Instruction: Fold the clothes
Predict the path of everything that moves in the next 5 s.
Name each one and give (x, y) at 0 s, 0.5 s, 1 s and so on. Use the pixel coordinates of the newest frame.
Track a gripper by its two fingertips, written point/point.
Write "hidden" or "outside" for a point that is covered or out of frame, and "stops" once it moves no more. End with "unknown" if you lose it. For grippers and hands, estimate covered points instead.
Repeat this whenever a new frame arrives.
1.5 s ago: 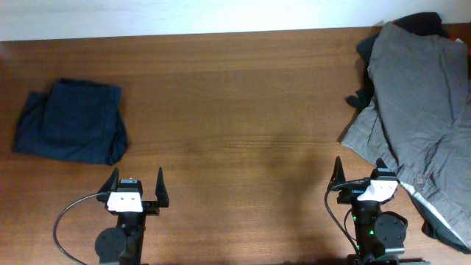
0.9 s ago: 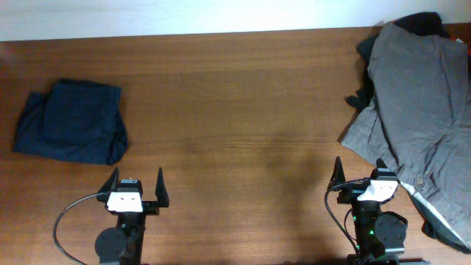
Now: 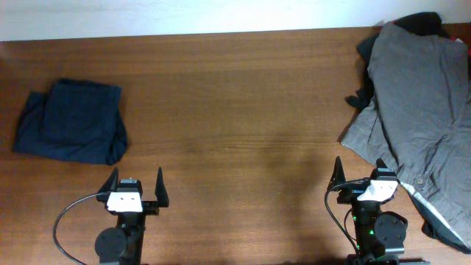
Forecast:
gray shorts: (427, 127) (427, 127) (427, 127) (427, 127) (427, 127) (424, 122) (421, 117) (382, 117) (342, 120) (337, 121) (337, 121)
robot's left gripper: (119, 169)/(159, 169) (118, 169)/(159, 169) (110, 161)/(153, 161) (115, 129)/(156, 130) (137, 124)/(172, 127) (137, 124)/(172, 126) (137, 122)/(172, 125) (137, 122)/(172, 124) (137, 121)/(172, 124) (164, 108)/(197, 115) (218, 120)/(242, 123)
robot's right gripper: (338, 158)/(377, 160) (339, 158)/(377, 160) (355, 148)/(397, 154) (352, 117)/(395, 122) (332, 131)/(366, 133) (354, 138)/(364, 141) (380, 103)/(380, 103) (293, 90)/(293, 90) (230, 91)/(262, 73) (328, 83)/(369, 85) (340, 93)/(382, 98)

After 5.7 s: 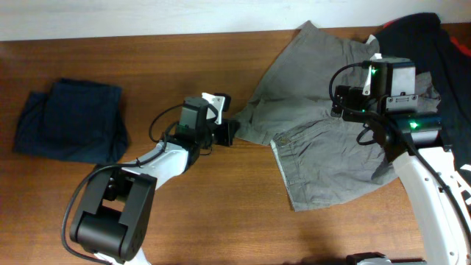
gray shorts: (337, 121) (337, 121) (323, 120) (262, 118) (247, 121) (238, 122) (238, 122) (238, 122) (237, 123) (236, 124) (234, 124)
robot's left gripper: (238, 124)/(239, 124) (225, 124)/(242, 125) (239, 121)/(239, 121) (135, 70)/(157, 62) (135, 161)/(162, 145) (155, 184)/(178, 172) (158, 188)/(181, 177) (150, 196)/(175, 176) (160, 205)/(176, 186) (169, 189)/(170, 189) (157, 188)/(158, 188)
robot's right gripper: (340, 95)/(381, 100) (340, 96)/(381, 100) (340, 96)/(381, 101) (340, 96)/(381, 101) (340, 120)/(381, 124) (319, 161)/(354, 167) (312, 169)/(344, 178) (312, 168)/(344, 177) (312, 168)/(344, 177) (312, 168)/(344, 177) (312, 171)/(343, 183)

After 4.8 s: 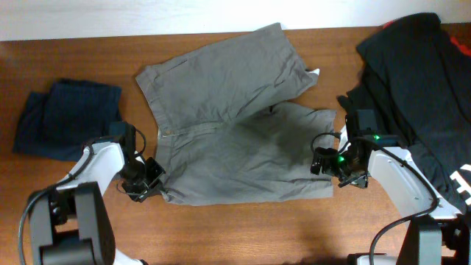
gray shorts: (235, 124) (232, 125) (229, 126) (223, 127) (233, 124) (224, 119) (221, 119) (221, 119) (241, 135) (252, 137) (252, 137)
robot's left gripper: (164, 192)/(164, 191) (156, 188)/(156, 187) (155, 192)/(155, 191) (131, 192)/(132, 191) (129, 142)/(129, 142) (130, 113)/(137, 107) (137, 147)/(160, 129) (141, 155)/(166, 139) (141, 157)/(168, 141) (144, 146)/(170, 133) (151, 101)/(176, 95)
robot's right gripper: (312, 169)/(344, 179) (307, 184)/(331, 194) (315, 191)/(316, 191) (342, 157)/(342, 157) (333, 102)/(334, 102) (286, 72)/(293, 72) (298, 103)/(319, 105) (287, 115)/(309, 116) (322, 152)/(323, 152) (331, 137)/(341, 139) (331, 131)/(343, 133)

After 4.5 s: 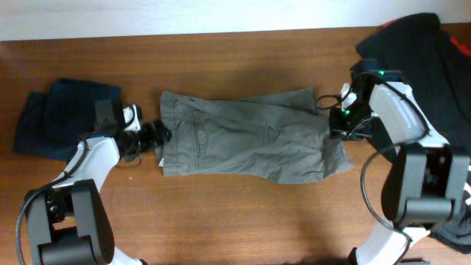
robot's left gripper: (144, 146)/(170, 133) (151, 101)/(176, 95) (162, 102)/(182, 101) (182, 100)/(182, 100) (173, 105)/(188, 106) (169, 105)/(187, 105) (169, 110)/(189, 110) (169, 109)/(189, 109) (166, 114)/(192, 113) (162, 100)/(189, 99) (169, 98)/(195, 99)
robot's right gripper: (331, 137)/(341, 139) (331, 131)/(343, 133) (331, 131)/(343, 133) (331, 125)/(343, 127) (324, 124)/(338, 126) (317, 104)/(317, 104) (309, 107)/(326, 112) (319, 106)/(321, 107) (315, 90)/(329, 98) (314, 106)/(331, 111) (306, 120)/(324, 122)

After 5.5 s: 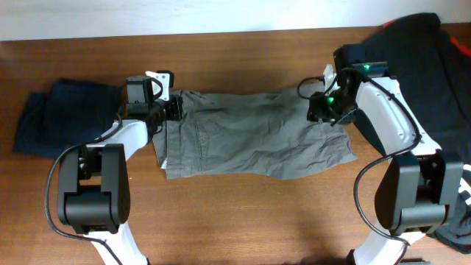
gray shorts: (255, 135) (255, 135) (255, 135) (255, 135) (255, 134) (255, 133) (255, 134) (256, 136) (256, 127) (254, 104) (247, 103)
robot's left gripper: (179, 99)/(182, 99) (184, 104)/(184, 104) (158, 95)/(188, 95) (142, 78)/(170, 92) (157, 90)/(178, 105) (166, 91)/(178, 101) (175, 103)/(175, 103) (175, 110)/(175, 110) (174, 105)/(174, 105) (159, 44)/(159, 44) (160, 105)/(160, 105)
robot's right gripper: (308, 117)/(326, 119) (321, 85)/(341, 88) (321, 87)/(341, 90) (321, 89)/(341, 92) (321, 91)/(341, 94) (321, 93)/(341, 95) (321, 93)/(341, 95) (312, 81)/(333, 84) (323, 79)/(323, 79) (350, 50)/(351, 50) (352, 85)/(352, 85)

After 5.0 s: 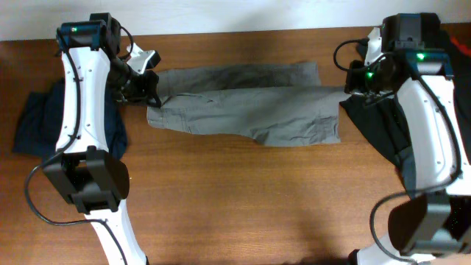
robot's left gripper: (160, 105)/(160, 105) (156, 104)/(156, 104) (155, 86)/(155, 86) (155, 71)/(155, 71) (143, 76)/(168, 75) (141, 87)/(172, 86) (144, 95)/(174, 94) (147, 84)/(177, 83) (151, 87)/(180, 86) stops
robot's right gripper: (352, 85)/(352, 85) (362, 89)/(362, 89) (346, 52)/(346, 52) (328, 62)/(328, 62) (314, 44)/(345, 47) (312, 78)/(343, 82) (312, 69)/(339, 72) (303, 75)/(326, 78) (306, 109)/(323, 111) (306, 107)/(329, 110) (308, 64)/(334, 65)

